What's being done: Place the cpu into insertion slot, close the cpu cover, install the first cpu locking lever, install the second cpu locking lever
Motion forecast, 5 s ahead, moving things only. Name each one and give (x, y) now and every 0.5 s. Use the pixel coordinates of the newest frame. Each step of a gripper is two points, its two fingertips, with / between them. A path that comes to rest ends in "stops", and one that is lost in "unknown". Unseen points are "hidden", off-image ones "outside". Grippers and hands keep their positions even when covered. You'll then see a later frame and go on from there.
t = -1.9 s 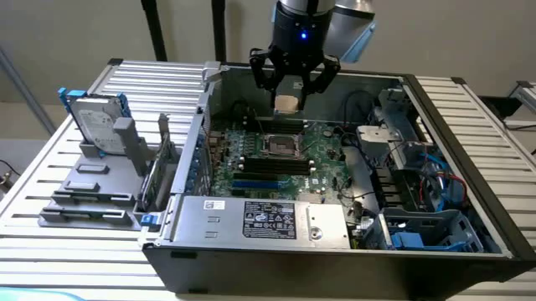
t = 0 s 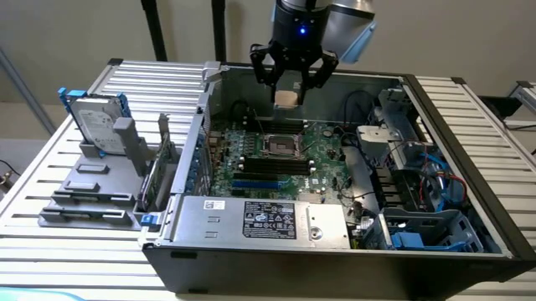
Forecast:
silver square CPU: (286, 99) (287, 97) (288, 98) (289, 99) (290, 101) (290, 102) (290, 105) (290, 106) (290, 108) stops
gripper: (298, 101)/(274, 99) (298, 98)/(275, 96) (300, 100)/(277, 97) (301, 102)/(278, 98) (301, 104)/(279, 99) (301, 106)/(279, 100) (301, 109)/(280, 102) (301, 111)/(281, 103) (301, 113)/(282, 104) stops

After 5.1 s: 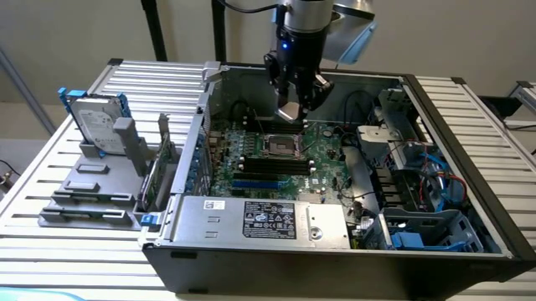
silver square CPU: (291, 111) (291, 113) (291, 115) (291, 117) (291, 119) (291, 120) (291, 122) (290, 123) stops
gripper: (300, 118)/(284, 107) (300, 120)/(285, 108) (299, 122)/(286, 109) (299, 124)/(287, 111) (298, 126)/(288, 112) (297, 128)/(289, 114) (296, 129)/(290, 115) (295, 131)/(291, 117) (294, 132)/(291, 118) (291, 133)/(290, 119) (288, 134)/(288, 120)

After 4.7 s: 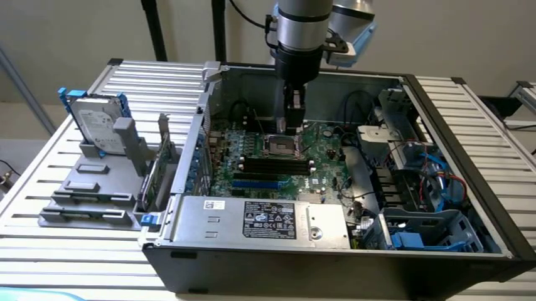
silver square CPU: (289, 125) (288, 126) (287, 128) (286, 130) (285, 132) (285, 134) (284, 136) (284, 137) stops
gripper: (290, 133)/(289, 119) (288, 134)/(287, 120) (287, 135)/(287, 121) (286, 137)/(286, 123) (286, 140)/(285, 126) (285, 142)/(285, 128) (285, 144)/(284, 130) (285, 145)/(284, 131) stops

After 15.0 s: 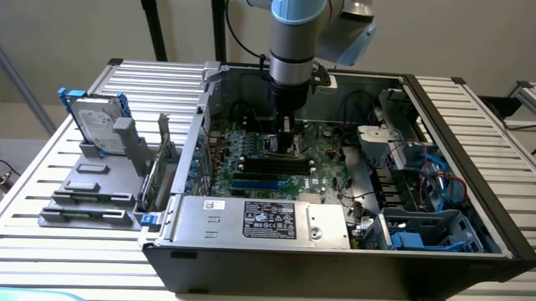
gripper: (282, 152)/(281, 136) (281, 147)/(280, 131) (274, 142)/(274, 131) (264, 138)/(264, 134) (262, 136)/(262, 136) (262, 136)/(262, 136) (262, 136)/(262, 136) (262, 136)/(262, 136) (269, 135)/(269, 135) (279, 131)/(279, 131) (289, 127)/(289, 126)

